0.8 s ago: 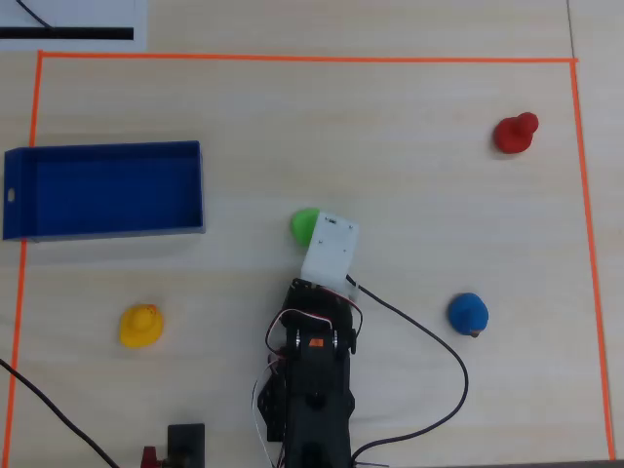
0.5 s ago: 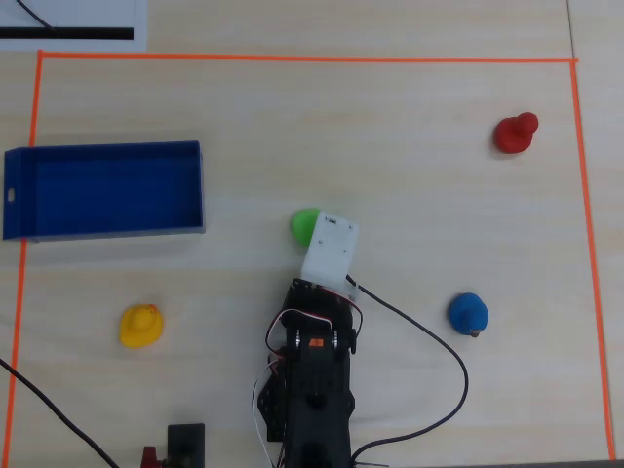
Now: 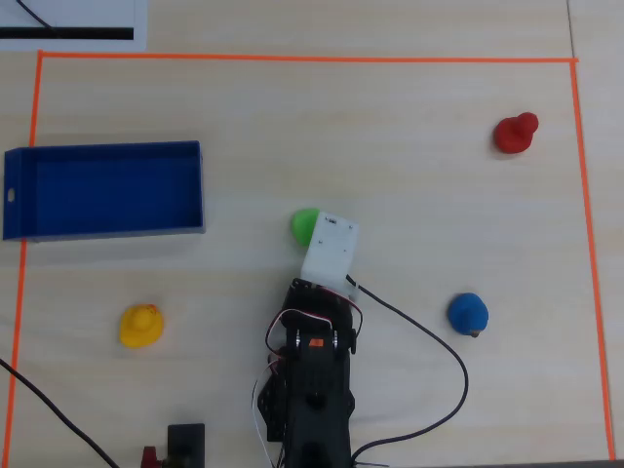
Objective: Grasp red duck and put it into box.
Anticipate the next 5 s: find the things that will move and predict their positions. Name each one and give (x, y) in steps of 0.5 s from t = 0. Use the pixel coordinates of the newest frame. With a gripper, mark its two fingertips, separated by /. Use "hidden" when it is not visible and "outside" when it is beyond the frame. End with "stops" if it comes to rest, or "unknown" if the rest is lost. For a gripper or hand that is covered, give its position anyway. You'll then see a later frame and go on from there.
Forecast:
gripper: (314, 290)/(314, 290) (314, 290)/(314, 290) (326, 280)/(322, 278) (469, 155)/(435, 128) (535, 107)/(494, 73) (553, 118)/(516, 87) (547, 128)/(512, 98) (539, 136)/(506, 108) (537, 136)/(533, 132) (451, 109)/(448, 104) (224, 172)/(218, 168)

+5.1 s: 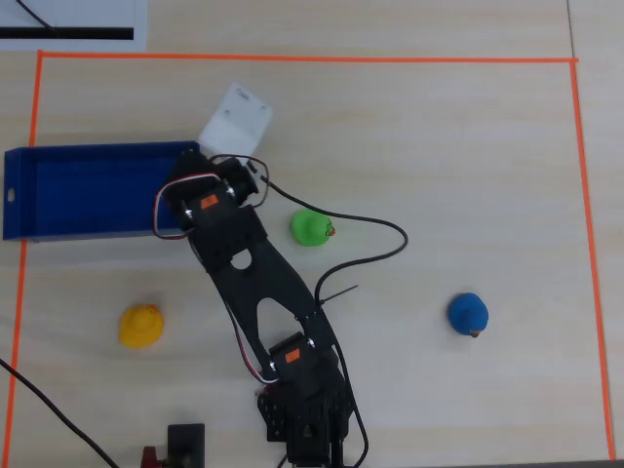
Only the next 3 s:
red duck: hidden hidden (80, 209) (89, 213) (96, 216) stops
gripper: (200, 182)/(195, 178) (155, 178)/(148, 174) (181, 177)/(138, 154) (305, 202)/(305, 202) (320, 251)/(320, 251) (313, 276)/(313, 276) (316, 290)/(315, 289)

